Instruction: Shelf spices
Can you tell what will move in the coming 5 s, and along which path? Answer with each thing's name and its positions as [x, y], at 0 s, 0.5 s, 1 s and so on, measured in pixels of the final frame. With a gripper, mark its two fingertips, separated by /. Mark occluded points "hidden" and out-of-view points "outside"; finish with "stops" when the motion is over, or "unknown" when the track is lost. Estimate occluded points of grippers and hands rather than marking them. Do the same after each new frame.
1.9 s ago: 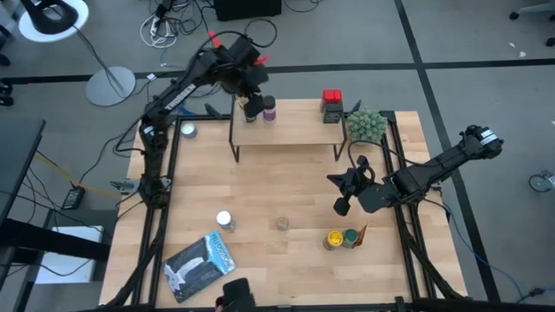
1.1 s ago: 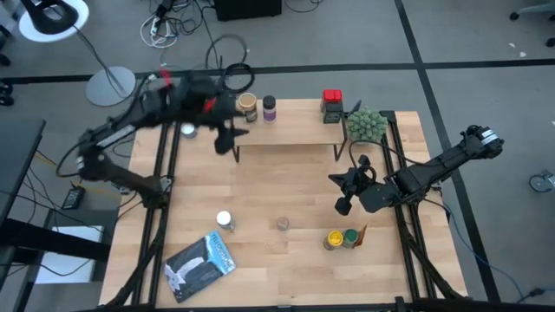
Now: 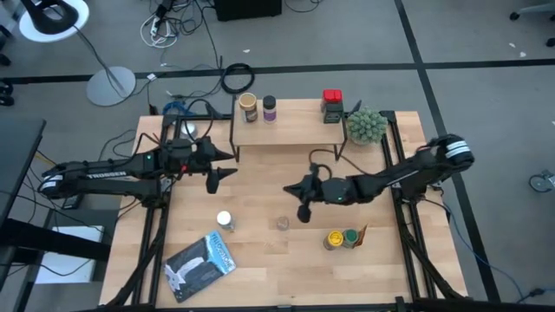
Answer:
white-capped spice bottle: [225, 221] [225, 221] [225, 221] [225, 221] [225, 221] [225, 221] [229, 216] [236, 209] [248, 195] [277, 166] [280, 167]
robot's right gripper: [283, 189]/[283, 189] [263, 196]/[263, 196] [248, 206]/[248, 203] [238, 226]/[236, 209] [229, 229]/[228, 207] [223, 226]/[223, 209] [224, 223]/[224, 212] [229, 219]/[229, 208] [247, 200]/[248, 188] [279, 149]/[282, 139] [289, 155]/[292, 147]

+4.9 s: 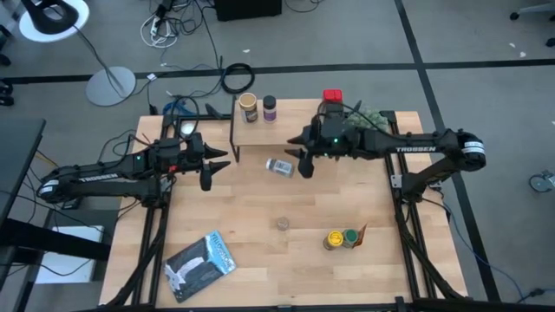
white-capped spice bottle: [280, 167] [280, 167] [280, 167] [280, 167] [280, 167] [279, 167] [277, 170] [275, 172] [272, 173] stops
robot's left gripper: [228, 152]/[230, 161] [228, 151]/[231, 159] [231, 164]/[231, 164] [231, 186]/[231, 186] [229, 184]/[229, 184] stops
robot's right gripper: [285, 151]/[288, 142] [293, 169]/[296, 161] [300, 177]/[303, 170] [298, 183]/[300, 177] [281, 190]/[286, 175] [273, 176]/[283, 161] [277, 180]/[285, 167] [273, 187]/[280, 173] [268, 184]/[276, 172] stops

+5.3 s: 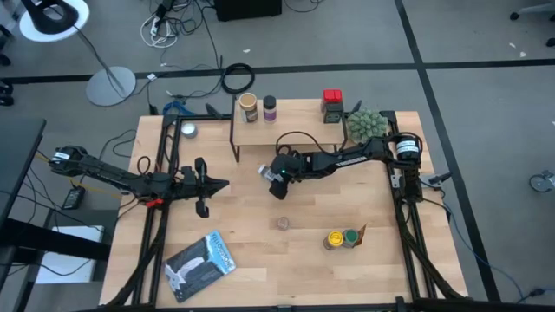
white-capped spice bottle: [271, 175] [270, 177] [269, 178] [268, 176] [278, 166] [287, 153] [286, 135] [287, 125] [288, 126] [287, 131] [285, 132]
robot's right gripper: [272, 183]/[279, 170] [272, 182]/[278, 172] [272, 184]/[277, 177] [268, 185]/[272, 176] [277, 184]/[283, 174] [289, 161]/[296, 152] [285, 143]/[293, 136] [286, 132]/[295, 125] [285, 137]/[294, 129] [284, 140]/[294, 132] [283, 144]/[294, 134]

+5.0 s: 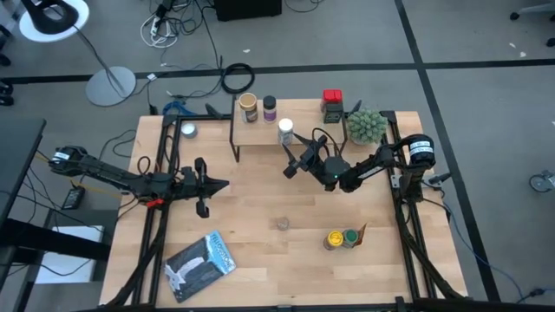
robot's right gripper: [283, 144]/[294, 134] [293, 154]/[304, 146] [292, 158]/[293, 158] [269, 185]/[269, 185] [281, 153]/[281, 153] [286, 151]/[286, 151] [306, 172]/[306, 172] [285, 152]/[285, 152] [294, 132]/[294, 132] [285, 145]/[285, 145] [285, 133]/[285, 133]

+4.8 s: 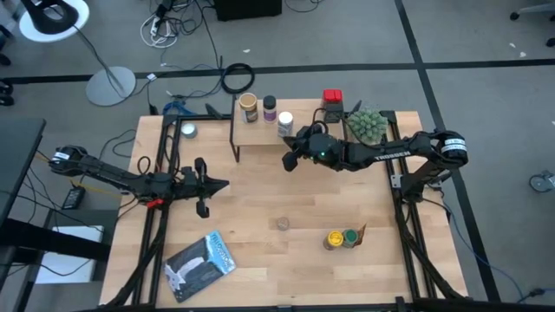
white-capped spice bottle: [285, 125] [286, 120] [287, 117] [287, 115] [288, 114] [287, 112] stops
robot's right gripper: [283, 138]/[283, 138] [285, 128]/[285, 128] [288, 123]/[288, 123] [291, 122]/[291, 122] [288, 121]/[288, 121] [288, 116]/[288, 116] [271, 125]/[271, 125] [292, 129]/[292, 129] [321, 166]/[321, 166] [329, 199]/[331, 193] [334, 234]/[333, 218]

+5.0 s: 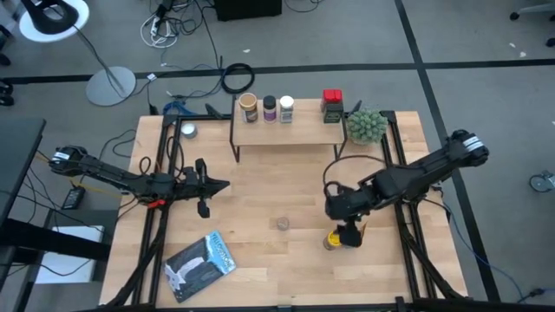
yellow-capped spice jar: [333, 240] [332, 244] [321, 231] [310, 204] stops
robot's right gripper: [334, 234]/[333, 218] [337, 249]/[335, 235] [325, 235]/[324, 221] [311, 206]/[314, 194] [308, 207]/[310, 195] [304, 206]/[307, 190] stops

